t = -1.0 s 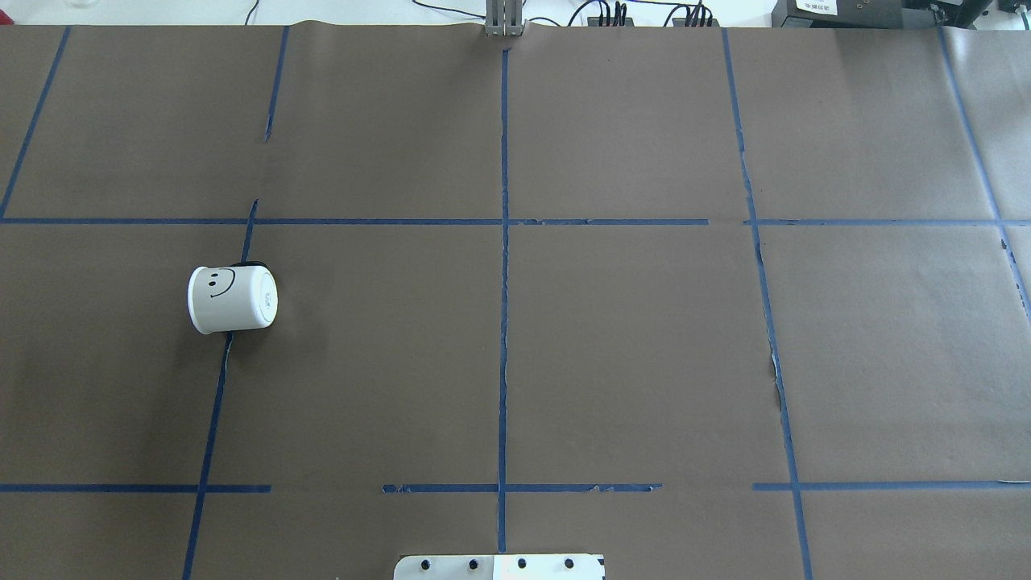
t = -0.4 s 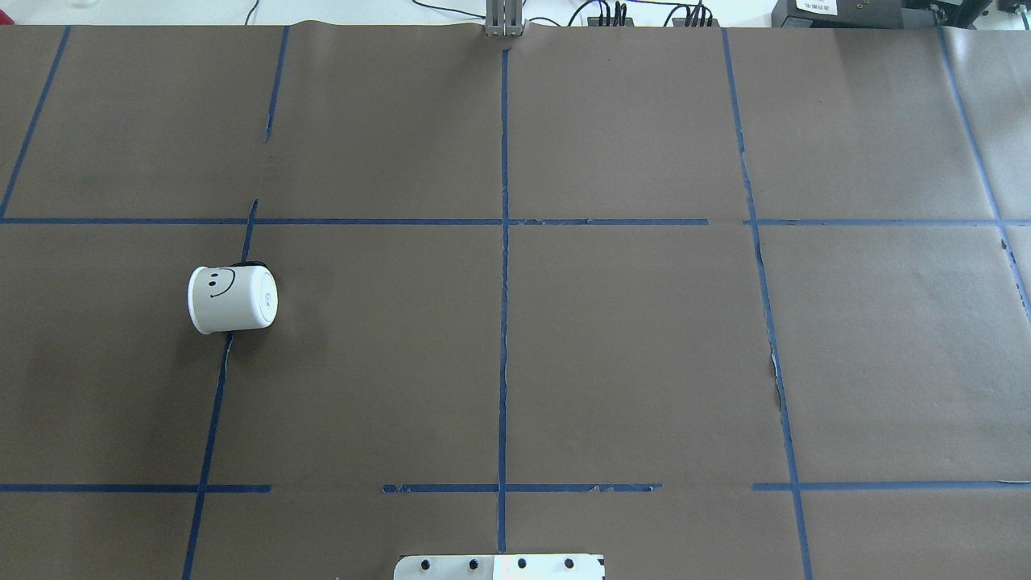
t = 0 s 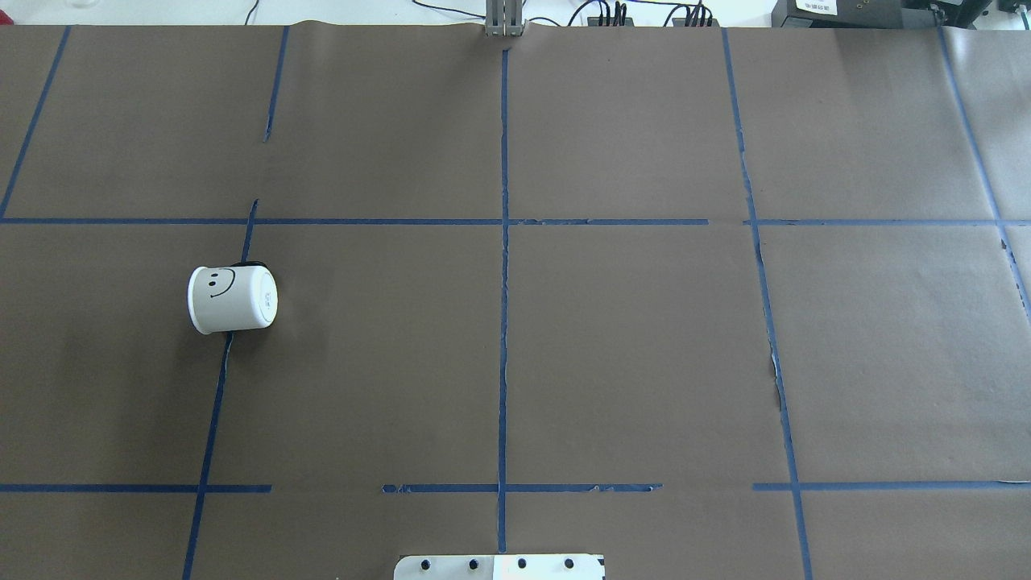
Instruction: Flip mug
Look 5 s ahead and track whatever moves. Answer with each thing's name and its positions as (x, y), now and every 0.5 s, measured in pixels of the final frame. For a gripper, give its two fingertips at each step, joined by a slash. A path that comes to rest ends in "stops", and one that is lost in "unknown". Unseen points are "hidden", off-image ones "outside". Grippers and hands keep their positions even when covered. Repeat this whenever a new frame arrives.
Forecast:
white smiley mug: (232, 298) (232, 298) (232, 298) (232, 298) (232, 298) (247, 297) (247, 277) (290, 255) (337, 232) (428, 265) (493, 295)
robot's left gripper: outside outside (47, 269)/(90, 257) (143, 294)/(163, 274) (200, 287)/(213, 267) (249, 288)/(256, 274) (251, 264)/(251, 263) (276, 224)/(277, 222) (358, 210)/(360, 209) (461, 254)/(463, 253) (517, 295)/(520, 294)

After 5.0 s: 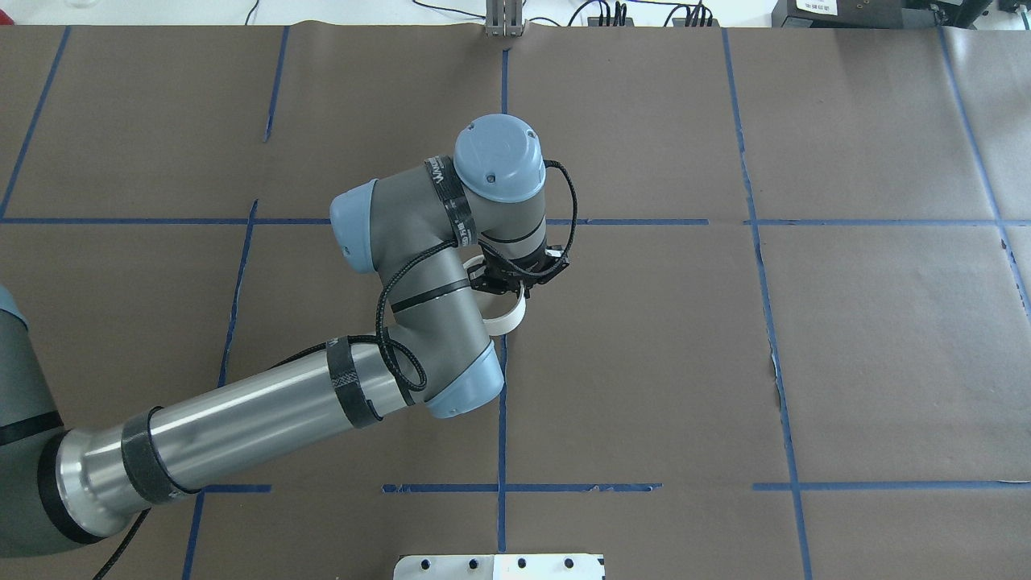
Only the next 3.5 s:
robot's left gripper: (516, 293)/(518, 292) (503, 304)/(538, 296) (430, 251)/(496, 240) (177, 156)/(246, 171) outside outside outside outside

